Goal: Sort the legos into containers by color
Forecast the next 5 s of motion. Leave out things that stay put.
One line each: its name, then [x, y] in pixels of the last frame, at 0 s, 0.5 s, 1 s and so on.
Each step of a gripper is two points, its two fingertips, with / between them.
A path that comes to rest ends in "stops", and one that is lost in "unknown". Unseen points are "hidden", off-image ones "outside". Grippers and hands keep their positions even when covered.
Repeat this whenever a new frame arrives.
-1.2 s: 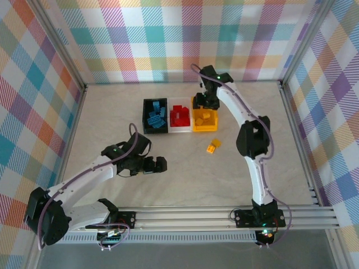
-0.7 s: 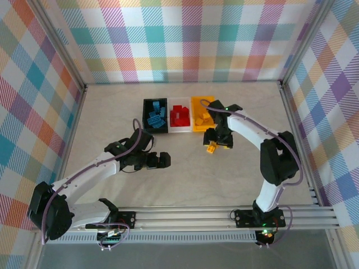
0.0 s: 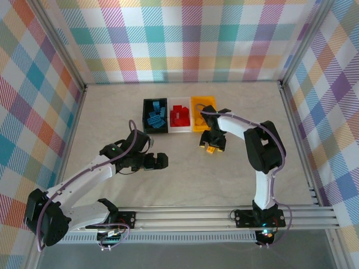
yellow lego brick: [211, 149] [211, 149] [212, 144] [206, 117] [199, 109] [198, 112] stops
robot's left gripper: [146, 165]/[165, 163] [143, 167]/[162, 165] [143, 168]/[161, 165] [142, 168]/[161, 165] [138, 170]/[157, 166] [141, 167]/[159, 163] [144, 166]/[162, 162] [143, 167]/[161, 164] [143, 168]/[161, 164] stops
robot's right gripper: [205, 147]/[217, 150] [209, 147]/[216, 149] [211, 145]/[217, 147] [204, 113]/[210, 114] [194, 104]/[205, 107] [206, 120]/[222, 122] [210, 140]/[225, 142] [207, 140]/[221, 139] [209, 140]/[219, 139] [211, 142]/[220, 141] [213, 143]/[219, 142]

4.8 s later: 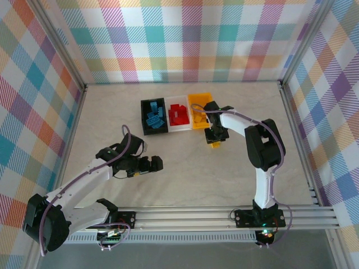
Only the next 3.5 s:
yellow lego brick: [215, 144] [216, 132] [202, 114] stops
robot's left gripper: [142, 171]/[160, 167] [142, 168]/[160, 163] [127, 152]/[146, 144] [122, 149]/[141, 141] [119, 149]/[138, 142] [110, 143]/[132, 139] [107, 147]/[129, 143] [106, 141]/[125, 137]
robot's right gripper: [212, 142]/[218, 141] [212, 131]/[218, 130] [199, 109]/[207, 109] [197, 105]/[210, 105] [205, 111]/[220, 112] [227, 120]/[245, 120] [231, 126]/[248, 125] [233, 126]/[250, 125]

